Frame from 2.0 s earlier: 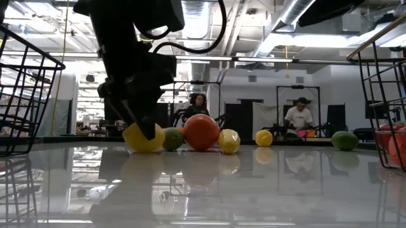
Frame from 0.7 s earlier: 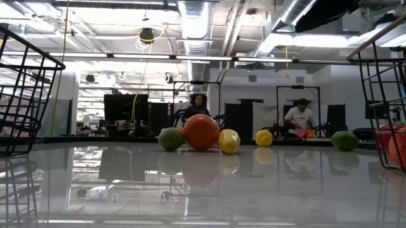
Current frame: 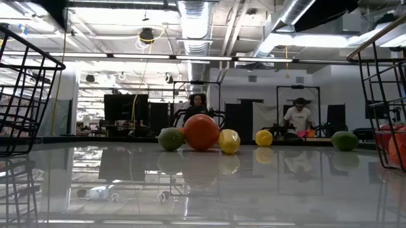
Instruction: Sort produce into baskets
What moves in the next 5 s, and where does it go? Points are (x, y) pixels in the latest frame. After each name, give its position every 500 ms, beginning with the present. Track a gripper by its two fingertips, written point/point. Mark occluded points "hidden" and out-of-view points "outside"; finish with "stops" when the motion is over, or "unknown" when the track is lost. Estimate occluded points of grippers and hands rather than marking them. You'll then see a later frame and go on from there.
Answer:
dark green lime: (171, 139) (171, 139) (171, 139) (171, 139) (170, 139) (120, 71) (70, 2) hidden (1, 136) stops
robot's left gripper: (67, 31)/(67, 12) (146, 99)/(150, 100) (173, 120)/(167, 129) (178, 133)/(169, 136) (173, 148)/(165, 152) (160, 102)/(153, 89) (69, 20)/outside (4, 14)/outside (137, 47)/(144, 33) (182, 81)/(196, 73) (199, 114)/(219, 110)
robot's right gripper: (294, 28)/(295, 31) (294, 28)/(295, 31) (294, 28)/(295, 31) (294, 28)/(295, 30) (293, 27)/(293, 28) (291, 28)/(292, 30) (291, 29)/(292, 30) (291, 28)/(291, 30) (292, 27)/(290, 29) (310, 25)/(308, 30) (314, 19)/(311, 25)

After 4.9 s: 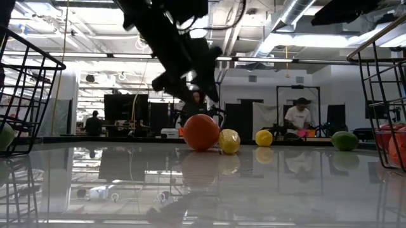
large orange: (201, 132) (200, 132) (157, 76) (115, 20) hidden hidden hidden hidden hidden hidden hidden
yellow squash: (229, 141) (229, 141) (229, 141) (229, 141) (229, 141) (229, 141) (229, 141) (229, 141) (229, 141) (219, 141) (215, 141)
robot's left gripper: (198, 107)/(217, 102) (197, 134)/(216, 136) (192, 130)/(205, 131) (130, 44)/(122, 3) (40, 4)/outside outside (27, 17)/outside (171, 41)/(188, 40) (222, 104)/(243, 106) (223, 136)/(244, 144) (226, 113)/(239, 116)
robot's right gripper: (315, 18)/(311, 24) (314, 19)/(311, 25) (314, 19)/(311, 25) (314, 19)/(310, 25) (313, 18)/(310, 25) (313, 18)/(310, 25) (314, 18)/(310, 24) (301, 22)/(300, 28) (300, 27)/(300, 31) stops

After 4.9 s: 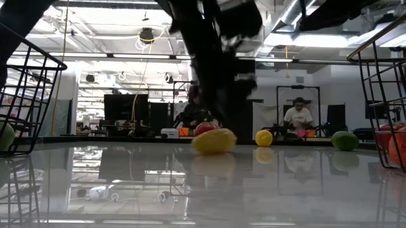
yellow squash: (214, 141) (215, 141) (214, 141) (213, 141) (192, 104) hidden (169, 1) (210, 3) (238, 5) (249, 5) (264, 5)
robot's left gripper: (225, 125)/(240, 131) (209, 106)/(224, 106) (224, 124)/(220, 129) (219, 143)/(214, 150) (181, 92)/(179, 87) outside outside outside outside outside outside
robot's right gripper: (301, 26)/(300, 31) (300, 25)/(299, 30) (300, 24)/(299, 30) (300, 25)/(299, 30) (301, 26)/(299, 31) (300, 25)/(299, 30) outside outside outside outside outside

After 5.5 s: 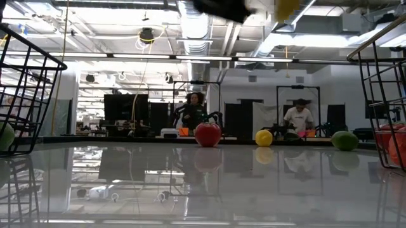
red apple: (207, 134) (207, 134) (207, 134) (207, 134) (201, 134) (191, 130) (186, 103) (181, 72) hidden hidden hidden
robot's left gripper: (243, 22)/(249, 16) (223, 44)/(230, 39) (209, 88)/(222, 86) (211, 102)/(225, 101) (207, 132)/(220, 132) (199, 141)/(210, 144) (202, 120)/(210, 121) (178, 76)/(181, 64) (98, 6)/outside (42, 15)/outside (82, 32)/(71, 21)
robot's right gripper: outside outside outside/(345, 12) outside outside outside/(283, 1) outside/(283, 3) (302, 2)/(289, 16) (290, 20)/(282, 33) (289, 19)/(280, 34) (290, 16)/(280, 32)

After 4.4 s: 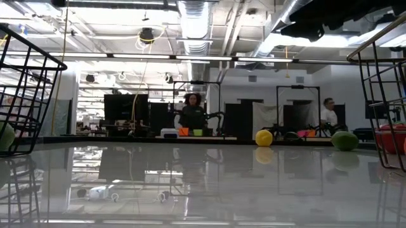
bright green lime: (344, 141) (344, 141) (344, 141) (344, 141) (344, 141) (344, 141) (345, 141) (328, 128) (283, 81) (218, 37) hidden
robot's left gripper: (58, 6)/outside (46, 30)/(23, 16) (190, 68)/(205, 73) (226, 94)/(242, 93) (246, 64)/(259, 55) (247, 57)/(257, 43) (236, 49)/(245, 35) (225, 18)/outside (209, 55)/(215, 43) (165, 3)/outside (149, 9)/outside
robot's right gripper: (288, 20)/(280, 35) (289, 16)/(280, 32) (289, 25)/(280, 40) (278, 81)/(282, 86) (322, 118)/(326, 115) (342, 134)/(341, 128) (350, 145)/(347, 137) (341, 142)/(338, 137) (275, 75)/(271, 85) (219, 36)/(213, 54) outside

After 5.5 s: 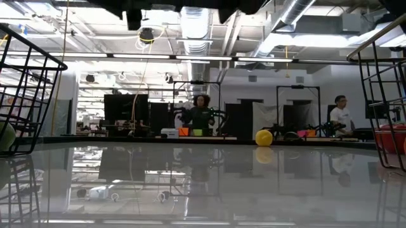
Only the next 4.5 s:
robot's left gripper: (138, 0)/outside (134, 2)/outside (138, 4)/outside (141, 33)/(151, 22) (152, 30)/(159, 10) (178, 50)/(187, 33) (188, 46)/(197, 26) stops
robot's right gripper: outside outside outside/(40, 35) (182, 69)/(184, 78) (317, 89)/(307, 95) (396, 114)/(377, 113) outside outside outside outside

